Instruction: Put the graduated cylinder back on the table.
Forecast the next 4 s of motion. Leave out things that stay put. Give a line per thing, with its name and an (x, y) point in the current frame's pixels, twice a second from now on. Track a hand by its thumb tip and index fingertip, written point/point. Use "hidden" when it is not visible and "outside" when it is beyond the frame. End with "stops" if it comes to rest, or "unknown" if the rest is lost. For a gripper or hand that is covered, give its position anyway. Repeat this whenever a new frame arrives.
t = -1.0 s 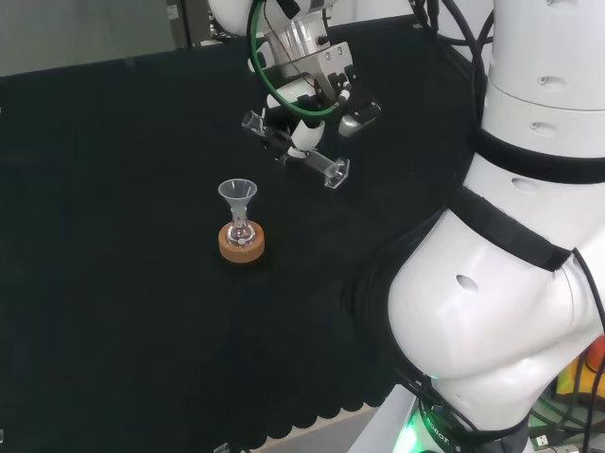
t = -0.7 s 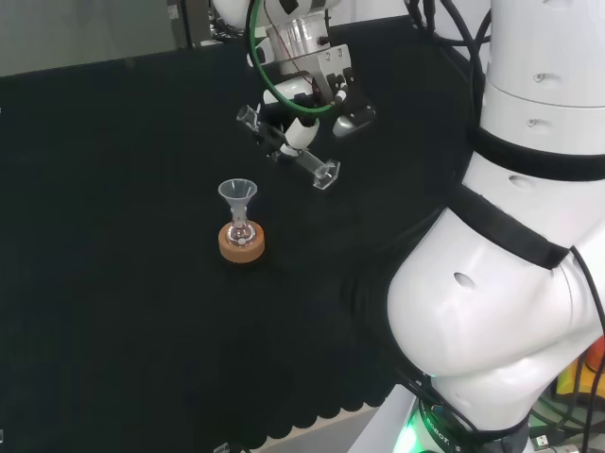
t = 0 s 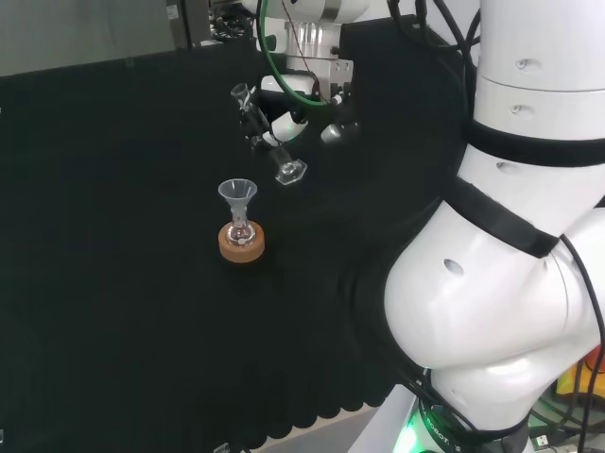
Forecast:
clear graduated cylinder: (267, 134) (253, 130) (234, 133) (231, 136) (233, 137) stops
robot hand: (255, 143)/(245, 115) (242, 139)/(235, 110) (224, 141)/(218, 115) (221, 143)/(216, 119) (223, 145)/(218, 122) (226, 146)/(219, 124) (230, 144)/(216, 120) (233, 137)/(216, 103) (235, 133)/(220, 92)

